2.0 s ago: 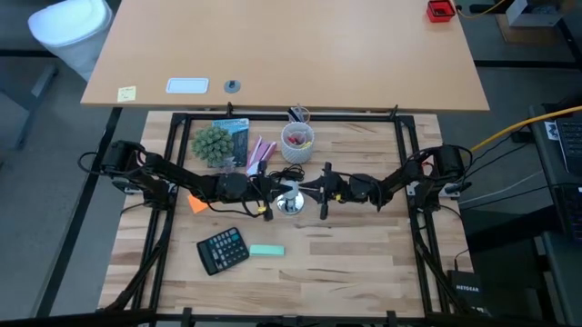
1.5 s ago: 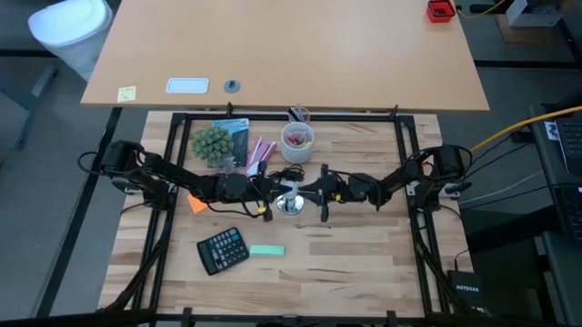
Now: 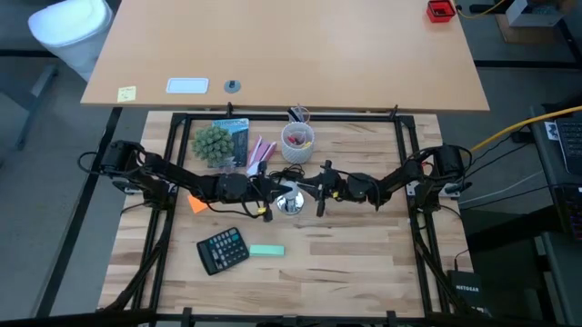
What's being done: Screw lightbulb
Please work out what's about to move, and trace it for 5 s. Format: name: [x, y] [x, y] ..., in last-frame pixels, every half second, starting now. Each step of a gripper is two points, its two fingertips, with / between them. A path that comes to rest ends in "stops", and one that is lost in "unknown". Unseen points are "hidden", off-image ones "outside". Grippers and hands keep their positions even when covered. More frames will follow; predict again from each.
white lightbulb: [290, 189] [290, 188] [291, 187] [291, 187] [290, 187] [290, 185] [290, 180] [290, 177] [290, 176] [286, 177] [282, 177]
round chrome lamp base: [290, 202] [290, 202] [289, 202] [289, 199] [289, 194] [289, 190] [289, 189] [289, 188] [289, 188] [285, 188] [278, 187]
bundled black power cord: [287, 174] [287, 174] [287, 174] [291, 172] [296, 170] [300, 168] [302, 168] [303, 168] [303, 168] [301, 167] [297, 169]
robot's left gripper: [291, 189]/[291, 189] [291, 186]/[291, 186] [290, 183]/[290, 183] [291, 185]/[291, 186] [290, 193]/[290, 193] [289, 185]/[289, 185] [289, 177]/[289, 177] stops
robot's right gripper: [297, 187]/[297, 184] [296, 191]/[297, 187] [296, 201]/[296, 197] [297, 194]/[296, 191] [297, 184]/[298, 181] [297, 185]/[298, 182] [299, 178]/[300, 175] [301, 173]/[303, 170] [302, 169]/[303, 166] [295, 175]/[297, 173] [291, 178]/[292, 175]

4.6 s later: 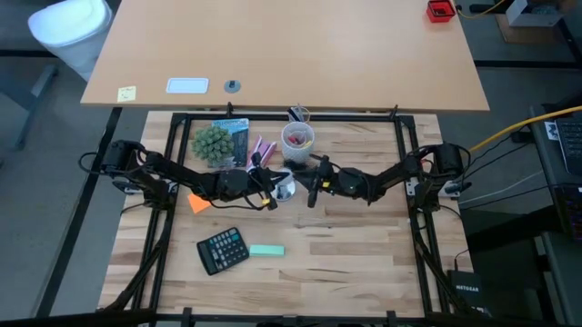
white lightbulb: [285, 177] [282, 177] [281, 177] [280, 177] [279, 177] [277, 177] [275, 176] stops
robot's left gripper: [289, 173]/[289, 173] [289, 173]/[289, 173] [287, 171]/[287, 171] [285, 171]/[285, 172] [281, 170]/[281, 170] [280, 168]/[280, 168] [276, 167]/[276, 167] stops
robot's right gripper: [293, 177]/[294, 174] [291, 178]/[292, 175] [291, 178]/[292, 175] [291, 178]/[292, 175] [291, 178]/[292, 175] [291, 178]/[292, 175] [291, 178]/[292, 175] [292, 174]/[293, 171] [285, 170]/[286, 167] stops

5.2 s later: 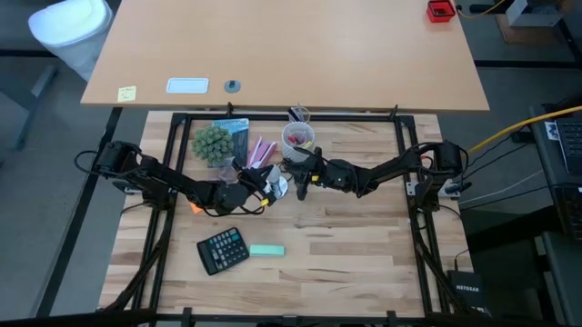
robot's right gripper: [285, 167]/[286, 164] [291, 152]/[292, 149] [289, 151]/[290, 148] [283, 166]/[284, 163] [283, 166]/[284, 164] [281, 159]/[282, 156] [279, 168]/[280, 166] [278, 174]/[280, 171] [278, 179]/[278, 176] [278, 175]/[279, 172] [283, 163]/[284, 160]

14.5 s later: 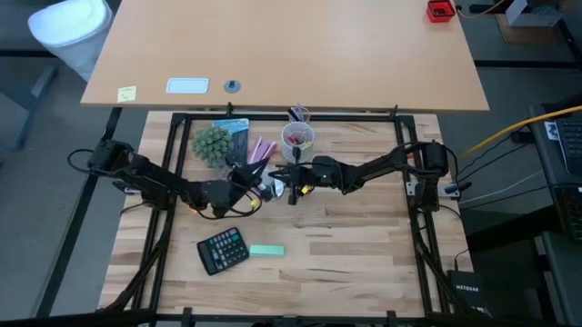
robot's left gripper: [268, 159]/[268, 159] [255, 179]/[255, 179] [255, 185]/[255, 185] [259, 183]/[259, 183] [262, 180]/[262, 180] [260, 179]/[260, 179] [259, 178]/[259, 178] [260, 184]/[260, 184] [261, 179]/[261, 179] stops
robot's right gripper: [269, 175]/[269, 174] [269, 175]/[269, 174] [270, 172]/[270, 171] [270, 172]/[271, 171] [271, 171]/[271, 171] [271, 175]/[271, 174] [274, 179]/[274, 178] [280, 163]/[281, 162] [277, 159]/[277, 158] [275, 159]/[275, 159] [274, 164]/[274, 163]

